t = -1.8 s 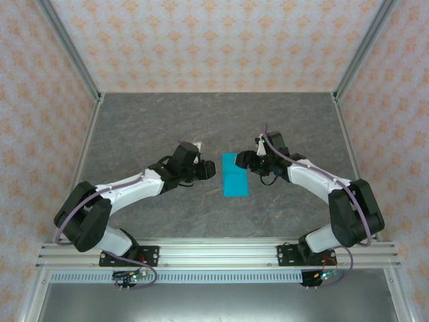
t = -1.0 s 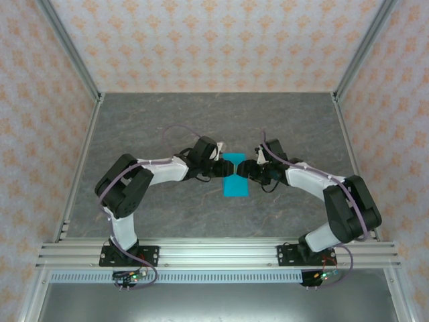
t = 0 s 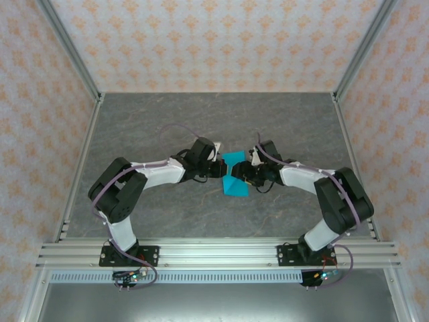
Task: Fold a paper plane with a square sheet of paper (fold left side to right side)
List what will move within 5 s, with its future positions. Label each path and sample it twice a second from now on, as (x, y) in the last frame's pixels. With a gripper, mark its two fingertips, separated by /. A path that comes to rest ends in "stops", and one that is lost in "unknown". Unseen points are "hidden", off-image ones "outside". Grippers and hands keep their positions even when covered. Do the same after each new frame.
blue paper sheet: (235, 174) (235, 166) (235, 126) (224, 111) (223, 111) (221, 110) (219, 138) (210, 158) (215, 172) (225, 174) (227, 174)
robot's left gripper: (226, 170)/(226, 170) (208, 164)/(220, 164) (195, 141)/(209, 141) (216, 133)/(222, 134) (220, 132)/(222, 133) (221, 134)/(221, 134) (215, 161)/(215, 161) (199, 173)/(199, 173) (209, 186)/(210, 186) (223, 185)/(228, 189) (231, 173)/(242, 176)
robot's right gripper: (232, 175)/(242, 179) (232, 173)/(233, 173) (240, 123)/(241, 123) (227, 119)/(227, 119) (226, 120)/(226, 120) (229, 127)/(230, 128) (277, 133)/(295, 138) (312, 143)/(337, 154) (311, 146)/(336, 157) (308, 147)/(333, 157) (301, 149)/(330, 158)

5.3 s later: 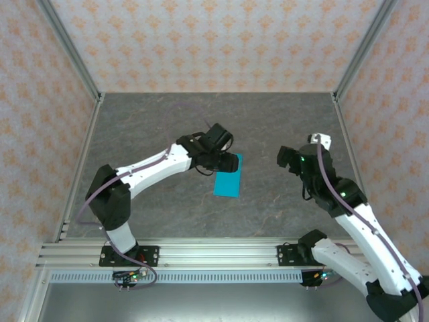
robot's left gripper: (222, 165)/(234, 166) (196, 171)/(211, 168) (176, 165)/(197, 162) (173, 166)/(195, 163) (173, 167)/(195, 163) (179, 170)/(200, 167) (194, 179)/(212, 175) (200, 180)/(217, 175) (207, 181)/(220, 176) (209, 181)/(219, 177) (208, 181)/(217, 178)
robot's right gripper: (286, 150)/(314, 157) (244, 165)/(266, 170) (228, 161)/(250, 165) (225, 160)/(246, 164) (211, 159)/(233, 163) (214, 157)/(236, 159) (210, 152)/(228, 156) (212, 155)/(229, 159) stops

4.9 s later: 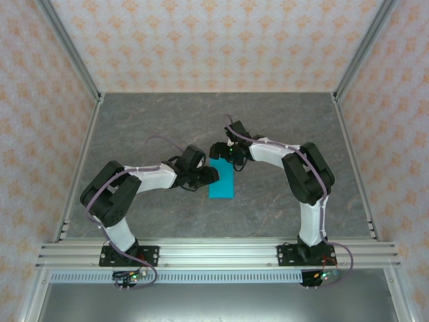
robot's left gripper: (209, 182)/(217, 178) (208, 179)/(216, 176) (207, 181)/(215, 179) (209, 182)/(214, 180) (211, 181)/(212, 180) (212, 178)/(212, 178) (213, 178)/(213, 178) (213, 178)/(213, 178) (213, 178)/(213, 178) (207, 181)/(214, 178) (204, 167)/(209, 165)
robot's right gripper: (213, 156)/(229, 160) (213, 156)/(229, 160) (213, 156)/(229, 160) (213, 156)/(228, 160) (212, 156)/(228, 160) (217, 153)/(237, 156) (228, 195)/(248, 185) (216, 209)/(232, 192) (213, 196)/(218, 189) (216, 191)/(216, 191) (216, 194)/(216, 194)

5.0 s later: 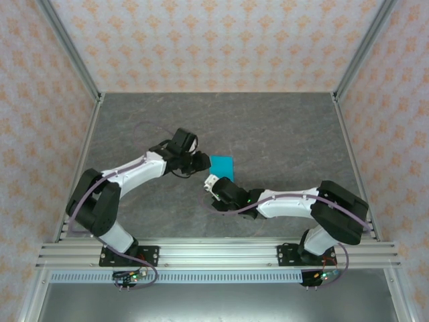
robot's left gripper: (204, 168)/(209, 166) (220, 166)/(223, 165) (224, 166)/(226, 165) stops
robot's right gripper: (216, 194)/(216, 194) (216, 196)/(216, 196) (217, 192)/(217, 192) (225, 184)/(225, 184) (228, 185)/(228, 185) stops

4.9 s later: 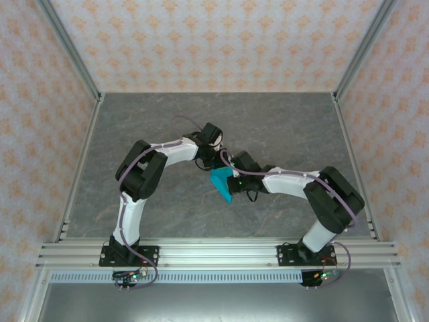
robot's left gripper: (226, 167)/(227, 166) (226, 167)/(227, 166) (225, 167)/(228, 166) (218, 154)/(222, 154) (210, 168)/(211, 168) (224, 179)/(225, 179) (220, 183)/(221, 183) stops
robot's right gripper: (231, 185)/(231, 185) (230, 185)/(230, 185) (230, 185)/(230, 185) (230, 185)/(230, 185) (230, 185)/(230, 185) (230, 185)/(230, 185) (229, 185)/(230, 185) (225, 183)/(235, 180) (218, 193)/(225, 193) (218, 198)/(224, 198) (218, 200)/(224, 200)

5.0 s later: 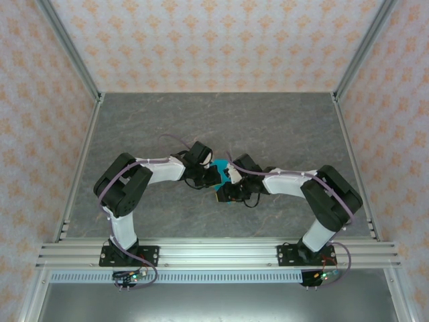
robot's left gripper: (219, 183)/(220, 183) (219, 183)/(220, 183) (219, 176)/(220, 176) (224, 182)/(225, 182) (223, 186)/(224, 186) (219, 187)/(220, 187) (218, 188)/(219, 188) (218, 188)/(219, 188) (218, 188)/(219, 188) (217, 188)/(220, 187) (218, 164)/(223, 163)
robot's right gripper: (218, 200)/(224, 200) (218, 200)/(224, 200) (225, 200)/(225, 200) (225, 200)/(225, 200) (225, 200)/(225, 200) (225, 200)/(225, 200) (225, 199)/(225, 199) (227, 192)/(230, 192) (229, 187)/(235, 188) (230, 189)/(230, 189) (231, 189)/(231, 189)

